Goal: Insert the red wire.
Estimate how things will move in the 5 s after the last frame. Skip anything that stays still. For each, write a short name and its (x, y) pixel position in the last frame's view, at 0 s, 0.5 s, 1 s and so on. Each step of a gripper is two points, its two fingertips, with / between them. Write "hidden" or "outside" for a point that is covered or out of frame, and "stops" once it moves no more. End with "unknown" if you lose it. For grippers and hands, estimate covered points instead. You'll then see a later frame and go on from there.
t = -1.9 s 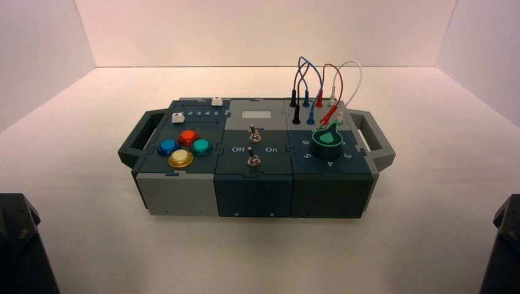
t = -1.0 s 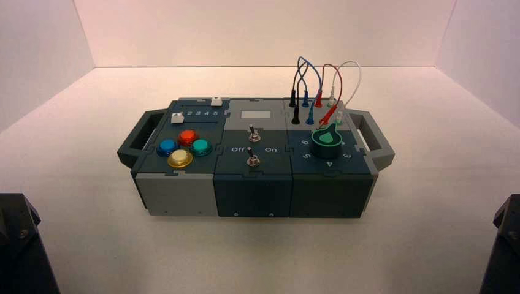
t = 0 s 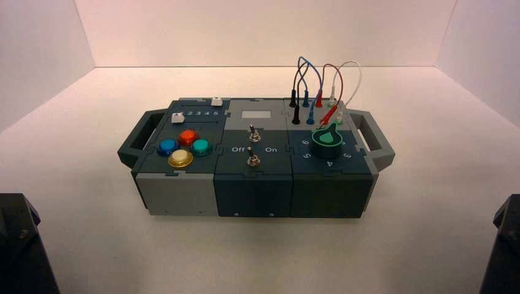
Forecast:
red wire with plugs: (330, 96) (330, 96) (330, 96) (330, 96) (330, 96) (330, 96) (330, 96) (330, 96) (329, 96) (330, 94) (324, 85)
robot's left gripper: outside outside (182, 55)/(182, 55) (212, 80)/(213, 80) (221, 80)/(221, 80) (221, 80)/(221, 80) (221, 85)/(222, 85) (221, 86)/(221, 86) (221, 86)/(221, 86) (221, 86)/(222, 86) (226, 79)/(227, 79)
robot's right gripper: outside outside (423, 39)/(424, 39) (369, 74)/(402, 95) (339, 86)/(375, 105) (328, 101)/(364, 118) (320, 103)/(354, 118) (318, 104)/(352, 120) (325, 111)/(341, 118) (326, 110)/(342, 116) (327, 97)/(335, 100)

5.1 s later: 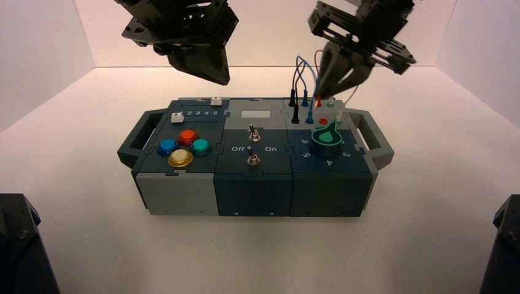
robot's right gripper: (321, 91)/(329, 94) (318, 84)/(325, 86) (331, 91)/(338, 92) (324, 96)/(332, 96) (327, 97)/(334, 97) (326, 100)/(334, 100) (326, 102)/(334, 102) (325, 106)/(333, 106) (326, 99)/(334, 99) stops

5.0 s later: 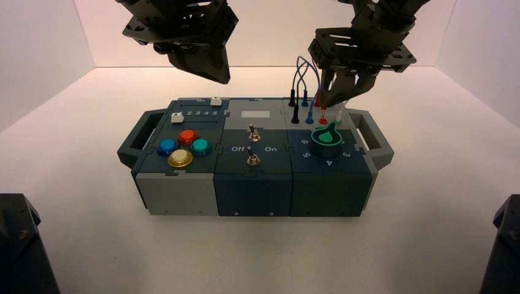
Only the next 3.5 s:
red wire with plugs: (322, 90) (322, 92) (320, 92) (321, 93) (322, 93) (322, 95) (317, 94) (311, 94)
robot's right gripper: (324, 100)/(331, 100) (324, 104)/(331, 103) (323, 105)/(330, 105) (324, 105)/(331, 104) (326, 107)/(333, 107) (326, 110)/(333, 109) (313, 115)/(320, 115) (306, 114)/(313, 113)

